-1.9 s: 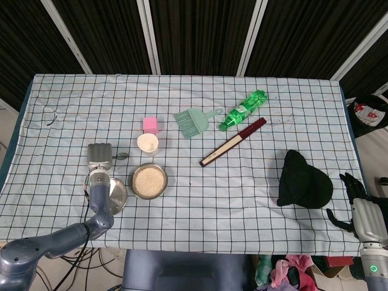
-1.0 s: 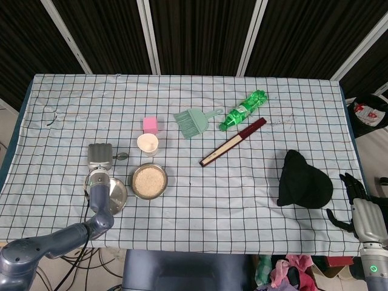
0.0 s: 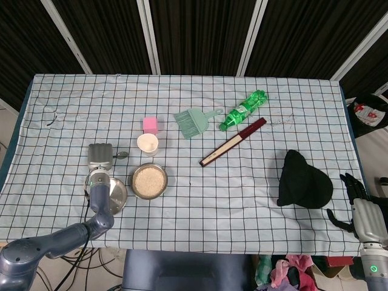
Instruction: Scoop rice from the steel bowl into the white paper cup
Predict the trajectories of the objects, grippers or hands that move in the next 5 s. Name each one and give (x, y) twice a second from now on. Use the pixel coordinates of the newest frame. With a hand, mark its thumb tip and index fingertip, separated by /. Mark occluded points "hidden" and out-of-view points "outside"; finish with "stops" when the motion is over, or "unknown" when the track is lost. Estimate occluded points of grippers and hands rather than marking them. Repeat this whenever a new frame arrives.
metal spoon: (112, 156) (114, 154) (116, 149) (115, 148) (126, 155) (135, 163) (134, 166) (133, 167) (139, 170) stops
left robot hand: (110, 155)/(109, 159) (112, 153)/(110, 157) (116, 147)/(113, 151) (116, 146)/(112, 150) (128, 153)/(123, 157) (140, 162)/(134, 166) (140, 165)/(134, 168) (139, 166)/(134, 170) (146, 169)/(141, 173) stops

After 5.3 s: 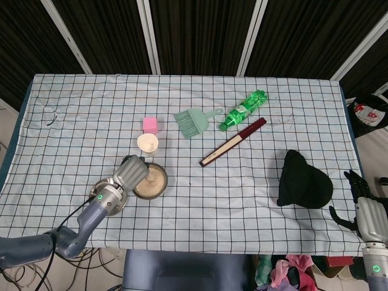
metal spoon: (139, 170) (135, 169) (130, 166) (132, 165) (133, 149) (126, 132) (130, 132) (135, 134) stops
left robot hand: (144, 167)/(139, 171) (139, 166)/(134, 170) (134, 163)/(129, 167) (136, 162)/(130, 166) (137, 146)/(131, 150) (129, 130)/(124, 134) (134, 130)/(129, 134) (140, 132)/(135, 136) (142, 133)/(137, 137) stops

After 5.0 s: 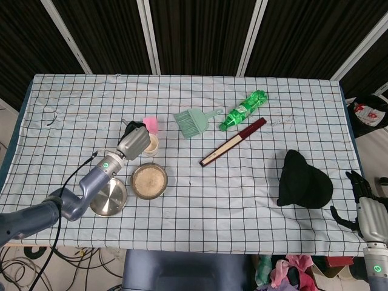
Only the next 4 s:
metal spoon: (137, 134) (141, 134) (140, 133) (133, 132) (116, 144) (100, 171) (99, 185) (104, 192) (104, 192)
left robot hand: (142, 133)/(138, 138) (145, 134)/(141, 138) (145, 133)/(141, 137) (138, 131)/(133, 135) (120, 141)/(114, 145) (103, 168)/(98, 172) (102, 182)/(98, 186) (107, 189)/(102, 192) (108, 186)/(102, 190)

